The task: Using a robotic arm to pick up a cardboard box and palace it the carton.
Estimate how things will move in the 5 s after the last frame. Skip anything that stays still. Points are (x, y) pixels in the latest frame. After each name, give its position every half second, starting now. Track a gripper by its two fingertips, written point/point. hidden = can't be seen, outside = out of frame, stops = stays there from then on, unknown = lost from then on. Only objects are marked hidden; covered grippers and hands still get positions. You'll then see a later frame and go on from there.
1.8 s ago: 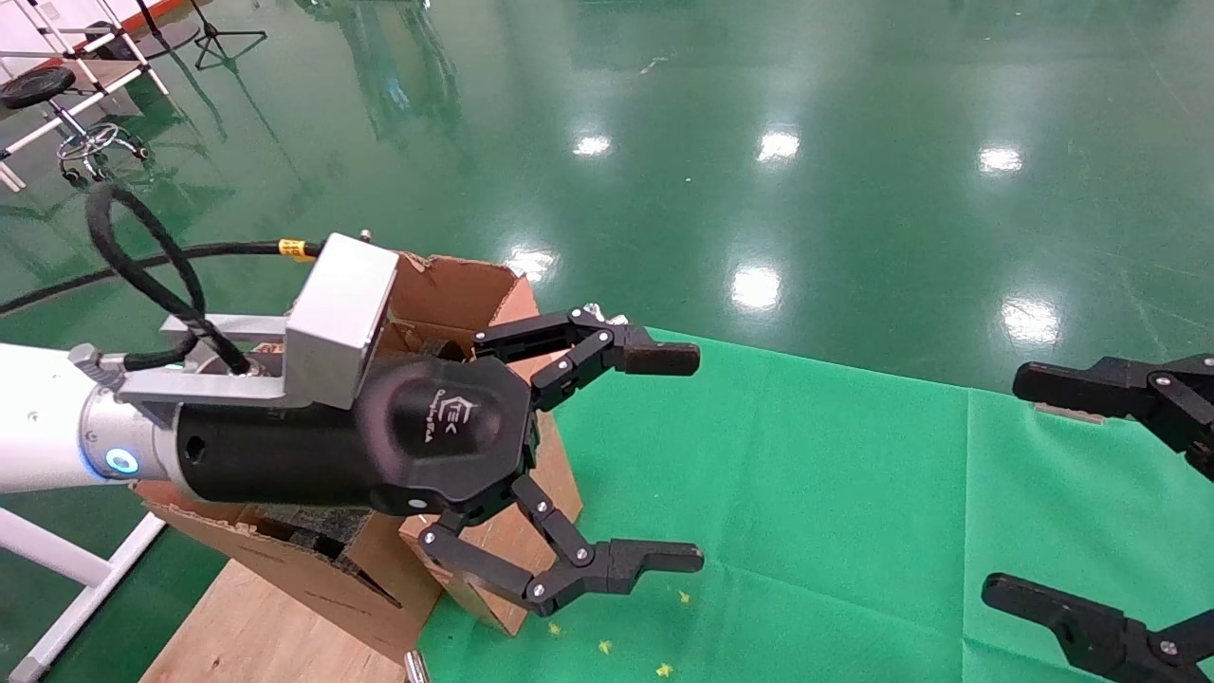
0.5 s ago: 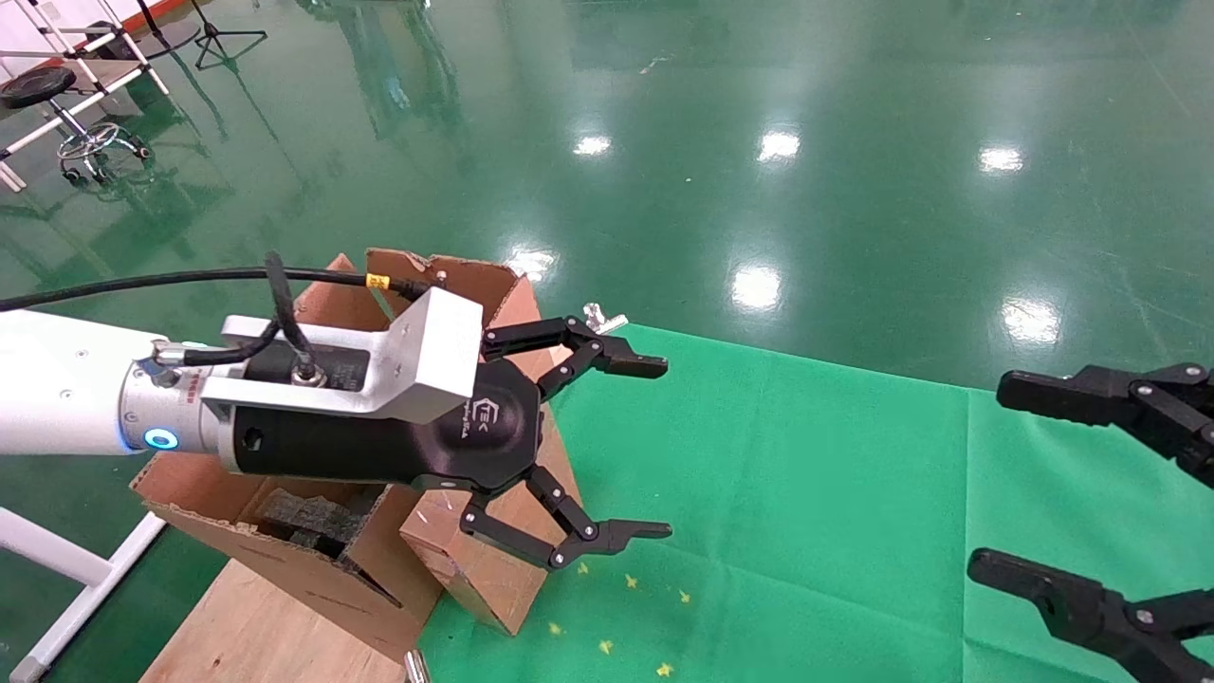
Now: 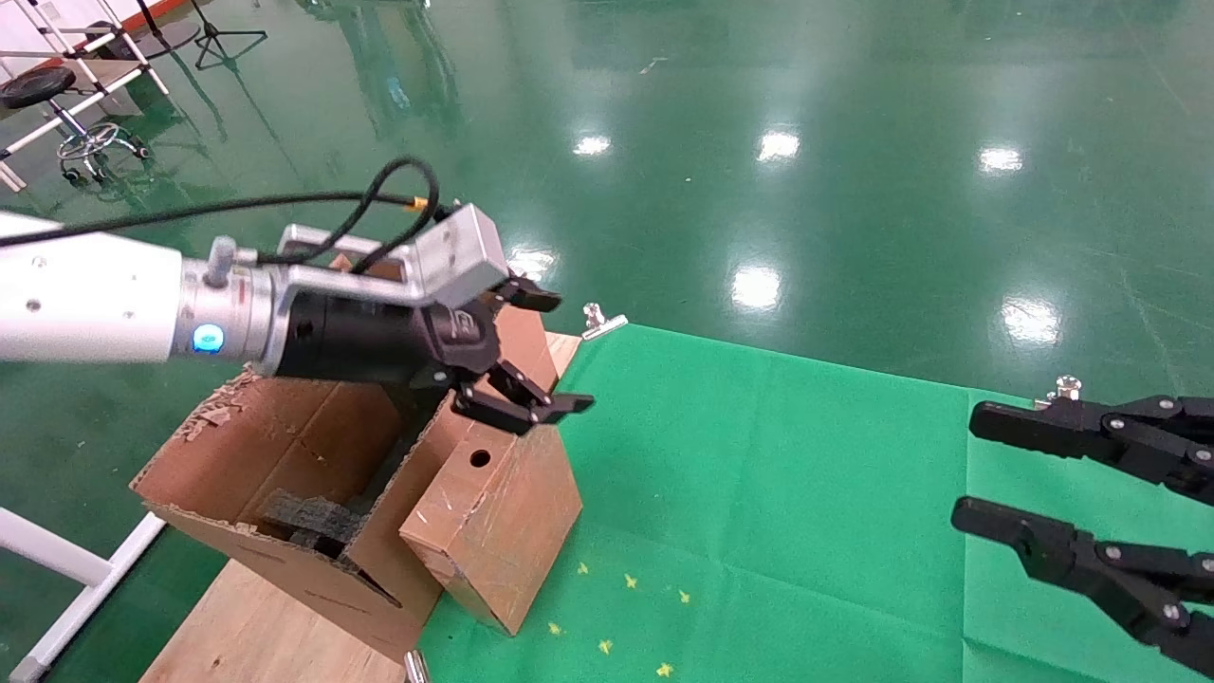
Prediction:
small taped cardboard box: (495, 510) (495, 510) (495, 510) (495, 510) (495, 510) (495, 512) (488, 380) (323, 286) (290, 310) (298, 359) (307, 408)
robot's left gripper: (570, 420)/(552, 336) (528, 423)/(493, 362) (514, 479)/(474, 425) (511, 507)/(474, 450) (511, 504)/(477, 451) (508, 491)/(485, 455) (476, 350)/(464, 335) (310, 239)/(297, 228) (278, 335)/(265, 327) (293, 353)/(279, 345) (296, 388)/(284, 383)
robot's right gripper: (1138, 592)/(1156, 483) (1131, 548)/(1136, 515) (1131, 536)/(1133, 525) (1131, 535)/(1133, 525) (1131, 548)/(1137, 514) (1140, 595)/(1158, 481) (1166, 646)/(1192, 456) (1182, 668)/(1209, 448) stops

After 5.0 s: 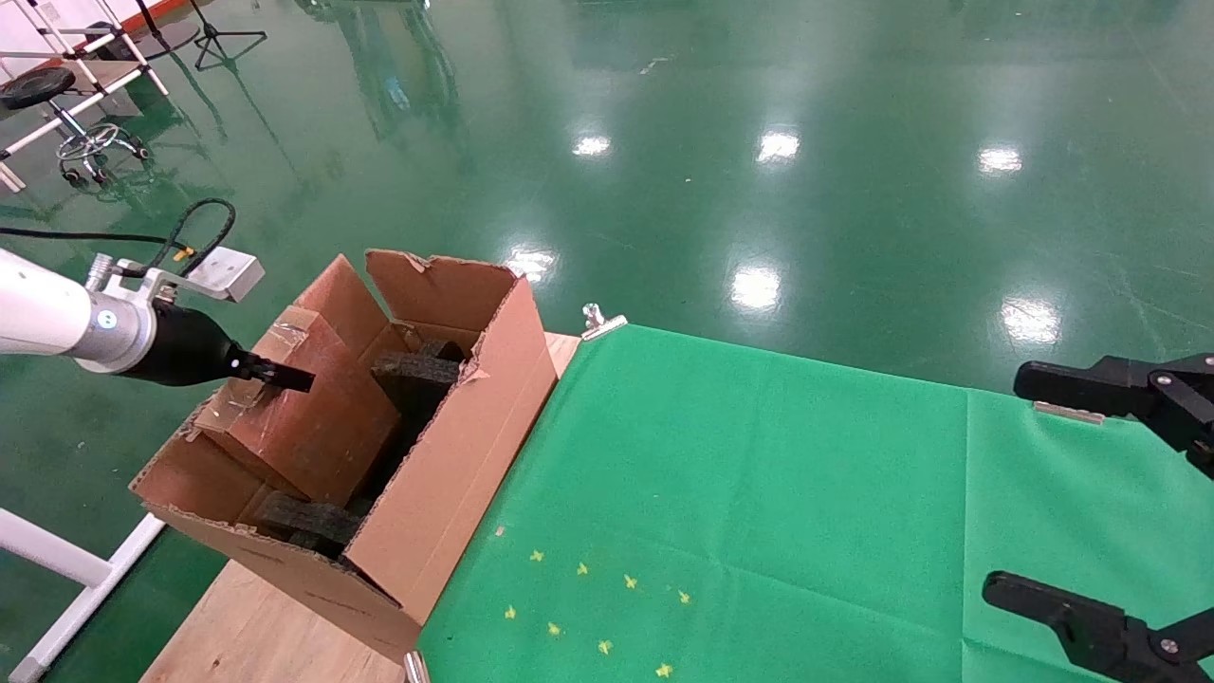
small taped cardboard box: (307, 408) (308, 410) (307, 391) (303, 383) (313, 417) (318, 432) (350, 462) (381, 490) stops
robot's left gripper: (296, 388)/(284, 383) (299, 395)/(288, 390) (298, 342)/(287, 335) (292, 353)/(281, 346) (312, 400)/(301, 394) (321, 420)/(311, 414) (324, 422)/(307, 411) (344, 385)/(307, 364) (358, 313)/(312, 278) (383, 308)/(338, 269) (488, 319)/(451, 273)

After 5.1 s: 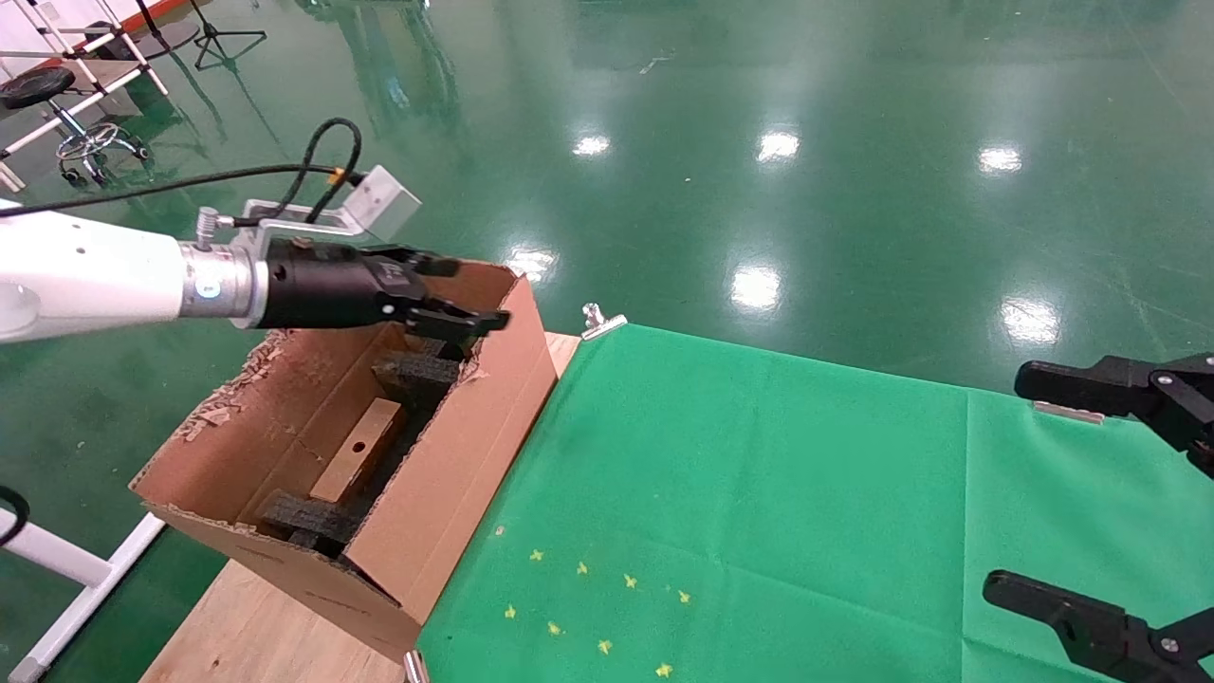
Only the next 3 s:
robot's left gripper: (507, 322)/(472, 274) (593, 355)/(567, 288) (654, 441)/(642, 331) (665, 591)/(678, 410) (665, 585)/(677, 407) (666, 574)/(676, 401) (666, 571)/(676, 399)

